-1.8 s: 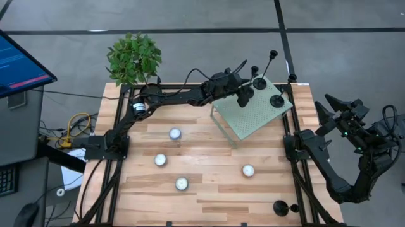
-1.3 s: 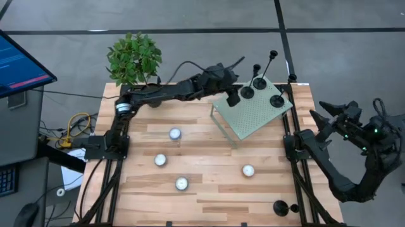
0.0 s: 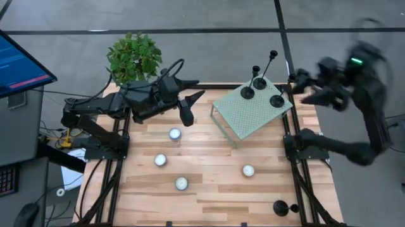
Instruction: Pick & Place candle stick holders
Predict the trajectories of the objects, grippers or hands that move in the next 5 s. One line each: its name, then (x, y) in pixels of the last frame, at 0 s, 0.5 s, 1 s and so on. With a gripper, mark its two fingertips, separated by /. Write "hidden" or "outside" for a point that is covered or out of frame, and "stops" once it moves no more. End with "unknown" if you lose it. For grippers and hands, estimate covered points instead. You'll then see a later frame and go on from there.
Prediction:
left gripper: (199, 81)/(206, 91) (200, 82)/(206, 92) (200, 84)/(206, 94) (198, 87)/(205, 99) stops
right gripper: (290, 92)/(301, 102) (292, 131)/(301, 144) (296, 169)/(304, 185) (296, 195)/(302, 211) (292, 202)/(295, 218) (291, 202)/(294, 217) (288, 202)/(290, 215) (288, 204)/(290, 214) (289, 206)/(290, 212) (289, 207)/(289, 210) (287, 202)/(288, 205)

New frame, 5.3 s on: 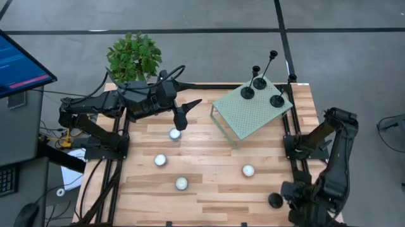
black candlestick holder: (281, 200) (266, 160) (259, 121) (258, 105) (260, 108) (262, 114) (264, 120) (265, 118) (266, 113) (266, 109) (267, 110)
left gripper: (195, 84)/(202, 99) (191, 81)/(197, 96) (190, 81)/(196, 95) stops
right gripper: (286, 198)/(287, 201) (275, 155)/(277, 158) (271, 116)/(272, 120) (270, 101)/(270, 104) (271, 103)/(272, 106) (274, 108)/(275, 111) (277, 113)/(278, 116) (277, 111)/(278, 115) (275, 108)/(277, 111) stops

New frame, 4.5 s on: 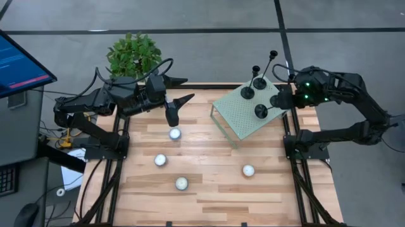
left gripper: (188, 79)/(195, 94) (188, 79)/(195, 94) (188, 79)/(195, 94) (189, 81)/(196, 95) (193, 86)/(201, 100) (215, 115)/(219, 123) (242, 124)/(245, 127) (252, 116)/(254, 118) (254, 108)/(255, 110) (257, 108)/(258, 110) (258, 111)/(258, 113)
right gripper: (274, 105)/(275, 108) (274, 105)/(276, 108) (275, 106)/(276, 109) (274, 102)/(279, 111) (278, 96)/(284, 110) (282, 112)/(282, 125) (275, 136)/(275, 141) (278, 147)/(279, 150) (278, 146)/(279, 149) (278, 145)/(278, 148) (278, 143)/(279, 146)

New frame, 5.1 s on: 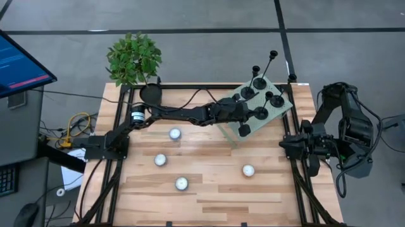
left gripper: (258, 112)/(258, 113) (220, 88)/(221, 91) (196, 79)/(197, 81) (195, 88)/(195, 90) (196, 89)/(196, 90) (196, 89)/(197, 91) (197, 91)/(198, 93) (196, 97)/(197, 99) (194, 100)/(194, 102) stops
right gripper: (278, 143)/(279, 145) (273, 135)/(274, 138) (275, 127)/(275, 129) (284, 119)/(281, 122) (278, 120)/(274, 124) (275, 114)/(269, 120) (271, 110)/(264, 116) (268, 110)/(261, 116) (269, 109)/(261, 114) (269, 107)/(261, 112) (268, 106)/(262, 110)

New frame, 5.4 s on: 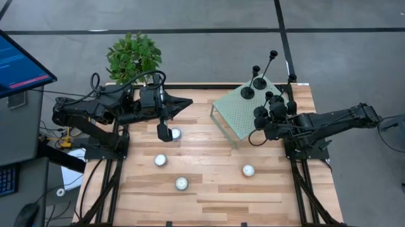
left gripper: (193, 100)/(194, 102) (193, 100)/(194, 103) (193, 100)/(194, 103) (193, 100)/(194, 103) (193, 100)/(194, 103) (193, 100)/(194, 103) (183, 111)/(186, 117) (173, 122)/(178, 132) (172, 125)/(170, 138) (176, 123)/(170, 135) (177, 124)/(171, 136)
right gripper: (267, 105)/(263, 108) (267, 104)/(265, 106) (268, 103)/(265, 105) (268, 104)/(266, 106) (271, 104)/(265, 107) (275, 106)/(267, 110) (281, 129)/(274, 135) (285, 152)/(281, 158) (285, 161)/(282, 164) (285, 166)/(282, 168) (284, 166)/(282, 169)

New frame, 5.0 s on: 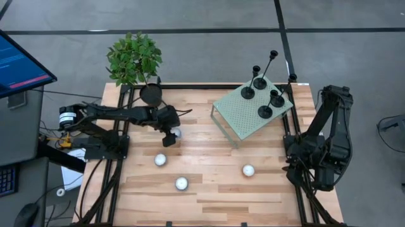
white candle in bluish cup: (175, 134) (175, 134) (175, 134) (175, 134) (175, 134) (176, 134) (179, 130) (190, 117) (207, 107) (224, 100) (227, 98)
left gripper: (177, 124)/(171, 136) (177, 125)/(171, 137) (177, 126)/(172, 138) (177, 127)/(172, 139) (177, 128)/(173, 139) (178, 128)/(173, 139) (181, 125)/(177, 136) (189, 111)/(190, 124) (206, 101)/(209, 114) (222, 94)/(226, 107) (225, 92)/(229, 105)

